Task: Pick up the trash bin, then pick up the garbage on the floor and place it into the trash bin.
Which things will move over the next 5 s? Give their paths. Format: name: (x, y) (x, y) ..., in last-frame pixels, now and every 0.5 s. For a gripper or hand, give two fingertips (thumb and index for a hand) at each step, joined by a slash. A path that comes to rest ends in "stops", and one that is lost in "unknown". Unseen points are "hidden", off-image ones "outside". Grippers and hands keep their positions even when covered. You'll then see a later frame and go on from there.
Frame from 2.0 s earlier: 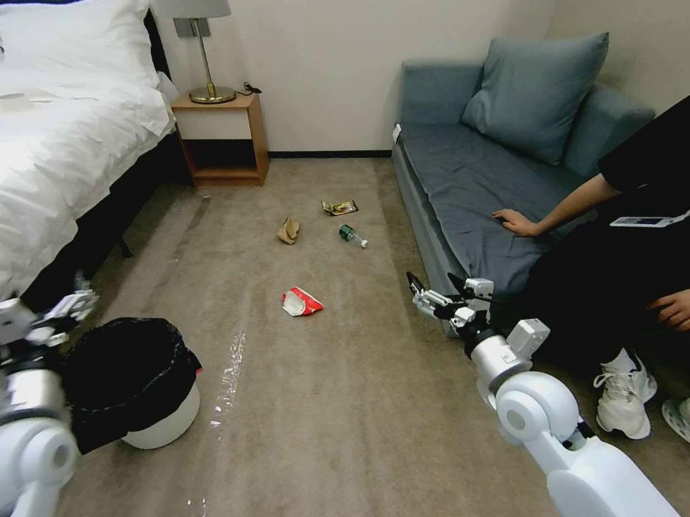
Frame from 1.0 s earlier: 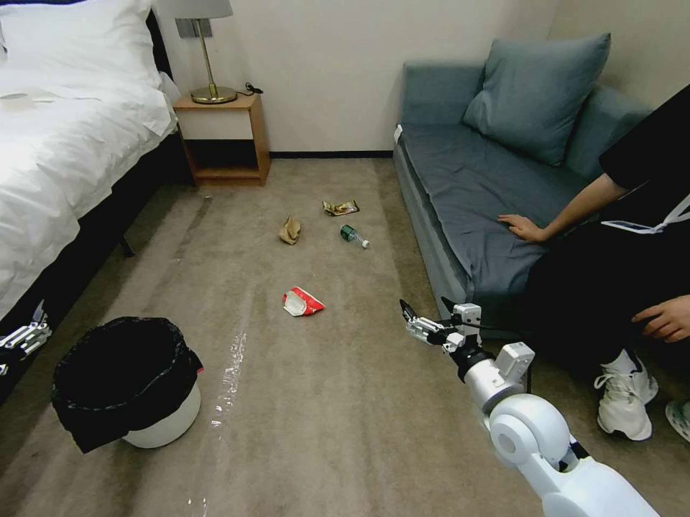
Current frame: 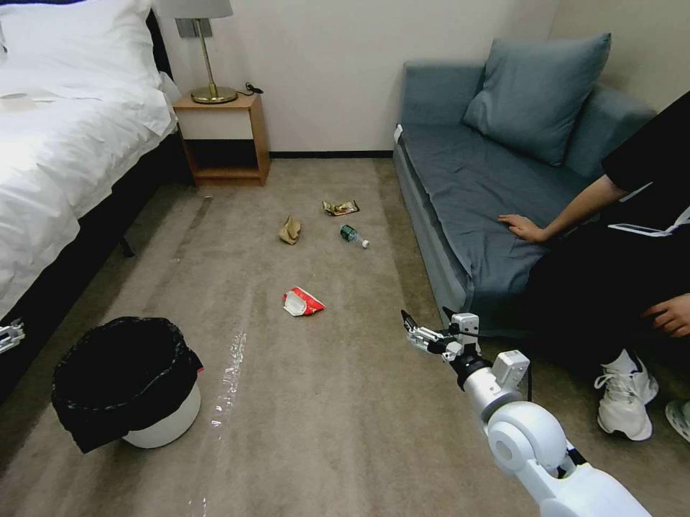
white trash bin with black liner: (127, 382) (127, 382) (127, 382) (128, 382) (132, 381) (143, 370) (133, 353) (111, 336) (101, 319) (101, 309) (94, 308)
human hand on the right: (641, 316)/(652, 327) (640, 314)/(649, 327) (638, 313)/(647, 326) (638, 312)/(647, 325) outside outside outside outside (641, 343)/(653, 358) stops
robot's left gripper: outside/(26, 323) outside/(45, 336) (33, 347)/(81, 331) (50, 358)/(96, 344) (67, 367)/(109, 353) (95, 355)/(112, 350) (80, 333)/(82, 333) (56, 299)/(59, 299) (44, 279)/(47, 279) (47, 274)/(50, 274) (36, 271)/(39, 271)
robot's right gripper: (443, 309)/(403, 313) (442, 317)/(403, 320) (441, 315)/(401, 317) (437, 311)/(398, 312) (434, 312)/(395, 313) (439, 316)/(401, 317) (442, 315)/(403, 317) (445, 313)/(406, 313) (439, 308)/(402, 307) (430, 309)/(394, 310) (424, 307)/(389, 309)

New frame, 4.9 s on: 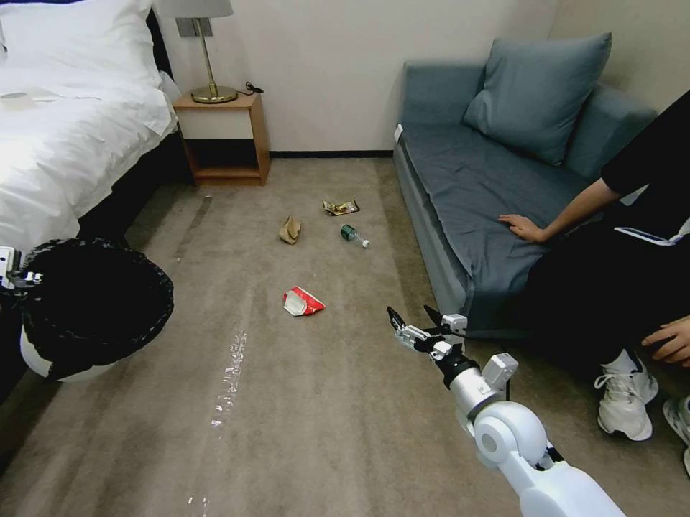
red and white paper bag: (303, 302) (303, 302) (303, 303) (302, 312) (301, 320) (298, 333) (296, 348) (295, 365) (293, 386) (291, 408) (290, 425)
plastic bottle with green label: (354, 236) (354, 236) (354, 237) (354, 242) (355, 248) (355, 255) (355, 264) (355, 275) (357, 287) (358, 299) (359, 309)
human hand on the left: (510, 228)/(499, 220) (509, 228)/(499, 220) (510, 230)/(499, 221) (515, 238)/(503, 228) (521, 245)/(508, 235) (527, 255)/(514, 244) (536, 268)/(521, 257) (546, 283)/(531, 271) (560, 301)/(544, 288) (576, 323)/(557, 308) (587, 340)/(568, 322)
human hand on the right: (643, 344)/(653, 358) (641, 342)/(652, 356) (643, 344)/(654, 359) (657, 361)/(668, 376) (671, 378)/(683, 394) outside outside outside outside outside outside
robot's left gripper: (38, 271)/(41, 271) (34, 271)/(37, 271) (35, 271)/(38, 271) (37, 273)/(40, 273) (34, 274)/(37, 274) (33, 274)/(36, 274) (32, 273)/(35, 273) (31, 274)/(34, 274) (32, 278)/(35, 278) stops
robot's right gripper: (425, 307)/(390, 310) (422, 309)/(387, 311) (422, 309)/(387, 312) (419, 313)/(385, 317) (417, 314)/(382, 318) (416, 314)/(381, 318) (415, 315)/(380, 319) (412, 316)/(378, 320) (410, 316)/(376, 320) (404, 319)/(370, 324) (397, 321)/(363, 326)

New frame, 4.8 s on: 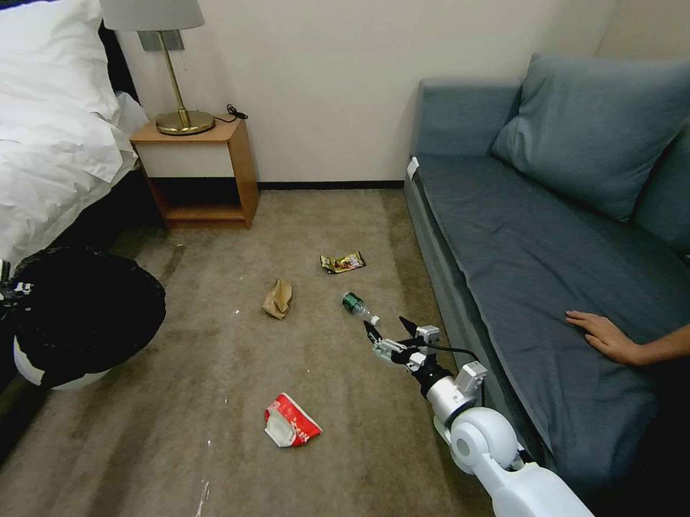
white trash bin with black liner: (86, 317) (87, 317) (92, 318) (101, 321) (115, 326) (120, 331) (122, 330) (125, 330) (128, 330) (132, 329) (138, 322)
red and white paper bag: (290, 422) (289, 430) (289, 430) (289, 430) (288, 430) (289, 427) (292, 425) (293, 413) (293, 400) (291, 376) (280, 307)
human hand on the left: (585, 337)/(566, 320) (590, 344)/(570, 325) (590, 344)/(569, 325) (589, 344)/(569, 325) (620, 361)/(591, 349) (640, 360)/(613, 353) stops
robot's left gripper: (29, 281)/(32, 281) (29, 280)/(32, 281) (33, 282)/(37, 283) (46, 284)/(49, 284) (61, 289)/(64, 289) (64, 294)/(68, 294) (67, 292)/(70, 293) (69, 293)/(72, 294) (71, 294)/(74, 294) (80, 293)/(83, 293) (93, 286)/(96, 286)
robot's right gripper: (400, 319)/(366, 324) (390, 324)/(356, 329) (333, 357)/(301, 368) (298, 397)/(267, 418) (303, 412)/(274, 437) (311, 406)/(285, 430) (311, 413)/(289, 434) (305, 420)/(297, 427) (299, 420)/(299, 420) (298, 382)/(298, 383) (300, 306)/(300, 306)

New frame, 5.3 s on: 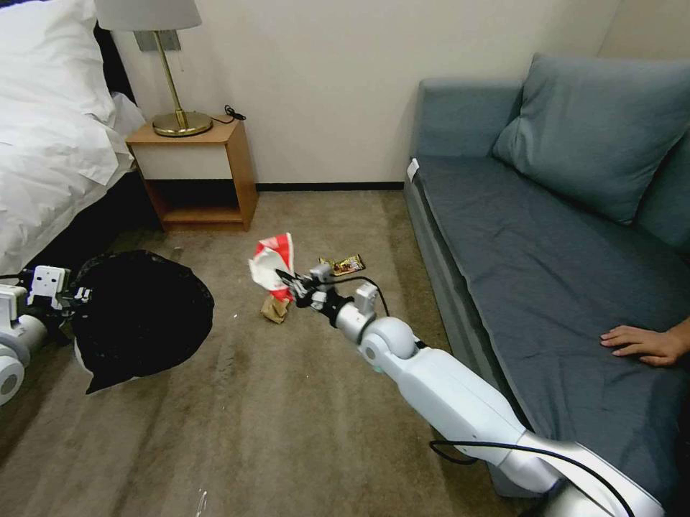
white trash bin with black liner: (141, 318) (143, 313) (144, 312) (150, 314) (155, 315) (155, 316) (151, 314) (149, 313) (151, 313) stops
red and white paper bag: (274, 266) (191, 256) (132, 278) (146, 287) (160, 296) (168, 344) (166, 343) (161, 343) (164, 342) stops
robot's right gripper: (281, 273)/(281, 274) (201, 262)/(200, 263) (143, 286)/(142, 286) (162, 303)/(161, 304) (173, 299)/(157, 307) (188, 299)/(151, 318) (194, 266)/(148, 283) (268, 262)/(227, 269) (334, 280)/(299, 282) (368, 309)/(336, 309) (380, 321)/(348, 320)

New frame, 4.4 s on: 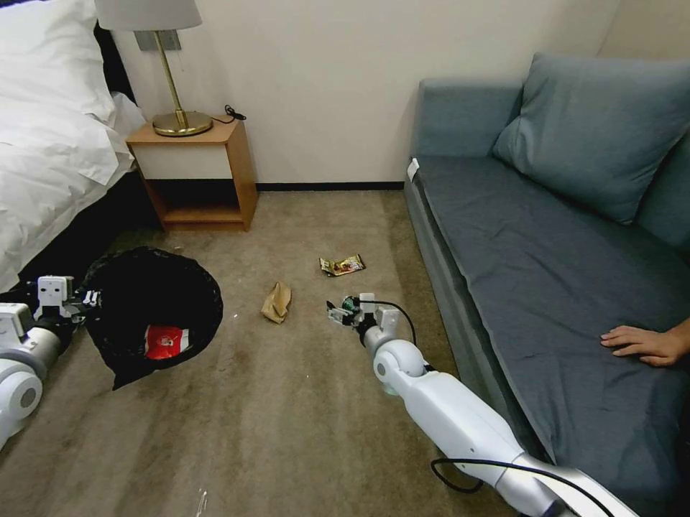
white trash bin with black liner: (152, 313) (154, 315) (156, 317) (155, 319) (156, 319) (156, 320) (155, 321) (156, 323) (157, 328) stops
red and white paper bag: (166, 341) (168, 343) (169, 345) (168, 346) (169, 346) (169, 347) (168, 348) (169, 348) (169, 355) stops
plastic bottle with green label: (359, 312) (359, 312) (359, 313) (360, 324) (361, 344) (363, 369) (364, 395) (365, 411) (365, 411) (362, 414) (360, 417)
human hand on the left: (640, 360)/(612, 353) (640, 360)/(612, 353) (641, 360)/(613, 354) (660, 384)/(631, 378) (684, 415)/(652, 408) outside outside outside outside outside outside
robot's left gripper: (101, 283)/(103, 283) (102, 286)/(104, 286) (104, 287)/(106, 287) (105, 290)/(107, 290) (105, 290)/(108, 290) (105, 290)/(108, 290) (105, 291)/(107, 291) (105, 293)/(107, 293) (107, 299)/(110, 299) stops
robot's right gripper: (364, 305)/(331, 306) (380, 319)/(348, 319) (378, 321)/(347, 321) (377, 319)/(346, 319) (375, 318)/(345, 319) (373, 319)/(343, 320) (372, 321)/(341, 323) (371, 328)/(340, 332) (371, 352)/(342, 366) (390, 386)/(362, 404) (381, 394)/(353, 412)

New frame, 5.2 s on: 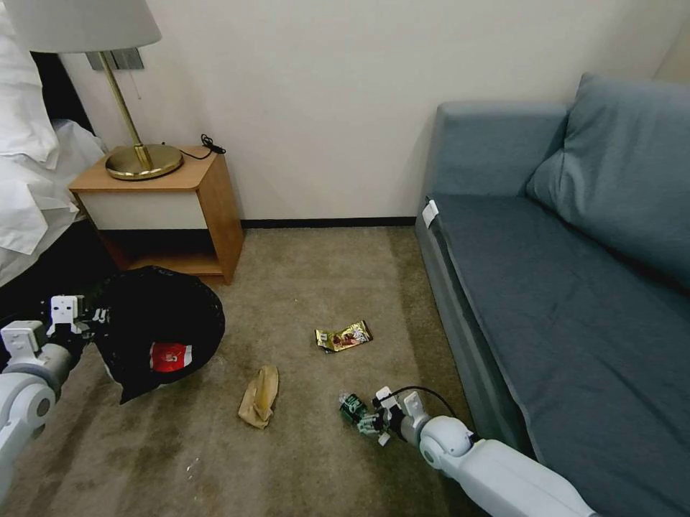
white trash bin with black liner: (158, 331) (161, 334) (159, 335) (165, 333) (173, 330) (188, 326) (202, 321) stops
red and white paper bag: (170, 357) (173, 360) (172, 360) (178, 358) (186, 356) (201, 352) (216, 346) (221, 344) (225, 343) (225, 343) (219, 345)
plastic bottle with green label: (361, 418) (362, 418) (357, 418) (343, 387) (326, 345) (295, 304) (249, 276) (209, 284) (206, 311) (212, 332) (213, 334)
robot's left gripper: (109, 302)/(111, 301) (112, 305)/(114, 305) (109, 305)/(111, 305) (113, 305)/(115, 305) (127, 302)/(129, 302) (143, 300)/(145, 300) (160, 295)/(162, 295) (162, 294)/(164, 294) (168, 293)/(170, 293) (172, 294)/(174, 294) (162, 296)/(164, 296)
robot's right gripper: (380, 398)/(352, 416) (374, 410)/(346, 428) (357, 413)/(344, 421) (355, 408)/(348, 413) (324, 334)/(316, 338) (291, 298)/(283, 301) (255, 270)/(245, 274) (208, 285)/(198, 289) (207, 292)/(183, 302) (231, 281)/(192, 298) (290, 285)/(256, 298)

